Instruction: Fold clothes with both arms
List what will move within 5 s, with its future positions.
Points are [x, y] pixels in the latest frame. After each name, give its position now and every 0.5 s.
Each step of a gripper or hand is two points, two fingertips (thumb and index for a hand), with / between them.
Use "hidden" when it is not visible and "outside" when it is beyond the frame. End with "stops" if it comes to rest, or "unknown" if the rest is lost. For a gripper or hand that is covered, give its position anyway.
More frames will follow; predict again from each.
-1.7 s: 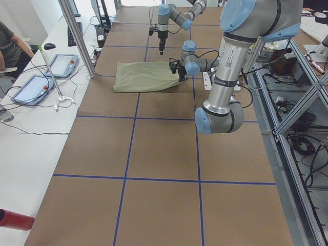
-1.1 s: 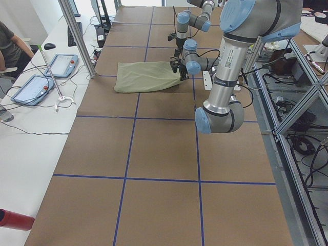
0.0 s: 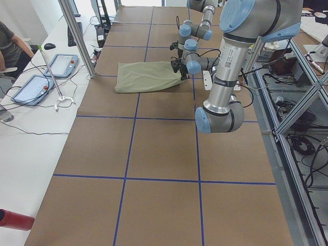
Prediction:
olive green cloth: [148, 77] [148, 77] [149, 77] [150, 77] [150, 77] [159, 77] [165, 77] [163, 78] [161, 79] stops
robot's left gripper: [182, 80]/[182, 79] [182, 80]/[182, 79] [183, 80]/[182, 79] [183, 80]/[182, 79] [183, 80]/[183, 79] [191, 76]/[191, 75] [201, 71]/[201, 70] [196, 70]/[196, 69] [177, 71]/[177, 70] [164, 74]/[163, 73] [150, 79]/[149, 76]
robot's right gripper: [178, 70]/[184, 65] [178, 71]/[184, 66] [178, 71]/[184, 66] [180, 70]/[182, 68] [181, 68]/[181, 68] [186, 64]/[187, 64] [196, 59]/[197, 59] [191, 57]/[191, 57] [174, 57]/[175, 57] [159, 59]/[160, 59] [152, 62]/[154, 62]

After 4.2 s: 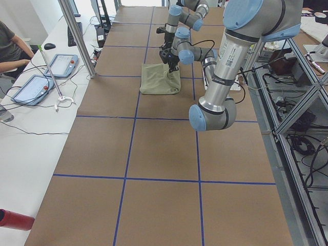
seated person's hand: [27, 60]/[30, 61] [27, 60]/[30, 61] [27, 60]/[30, 61] [26, 62]/[29, 64] [24, 65]/[27, 67] [23, 68]/[25, 70] stops
robot's left gripper: [170, 73]/[170, 72] [157, 75]/[157, 74] [141, 84]/[138, 77] [129, 88]/[127, 78] [121, 95]/[120, 85] [118, 99]/[119, 88] [119, 99]/[119, 88] [119, 98]/[119, 87] [120, 97]/[120, 86] [121, 95]/[121, 84] [122, 93]/[122, 82]
robot's right gripper: [166, 58]/[166, 58] [156, 61]/[157, 61] [144, 63]/[150, 61] [140, 61]/[148, 58] [153, 65]/[159, 61] [164, 75]/[168, 69] [152, 76]/[155, 69] [141, 74]/[143, 67] [140, 71]/[142, 64] [142, 70]/[145, 66] [144, 69]/[145, 68]

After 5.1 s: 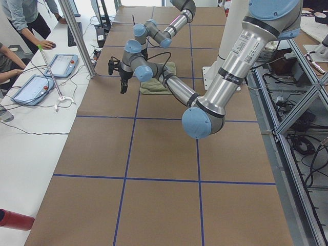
robot's left gripper: [122, 93]/[122, 82] [122, 93]/[122, 82] [122, 92]/[122, 81] [122, 92]/[123, 81] [122, 92]/[122, 80] [122, 91]/[122, 80] [123, 90]/[123, 79] [130, 88]/[129, 77] [134, 88]/[133, 77] [128, 99]/[130, 87] [121, 131]/[128, 119]
robot's right gripper: [144, 69]/[145, 68] [144, 70]/[147, 65] [146, 71]/[150, 65] [148, 71]/[150, 67] [148, 68]/[148, 68] [148, 64]/[149, 63] [146, 63]/[148, 60] [139, 59]/[144, 52] [140, 41]/[144, 35] [147, 24]/[149, 19] [156, 12]/[155, 7]

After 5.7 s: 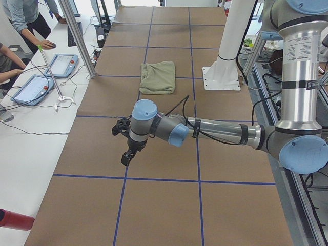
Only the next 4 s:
robot's left gripper: [127, 165]/[138, 151] [131, 179]/[140, 164] [138, 185]/[147, 169] [139, 185]/[147, 168] [138, 184]/[146, 167] stops
robot's right gripper: [162, 7]/[160, 3] [165, 8]/[164, 3] stops

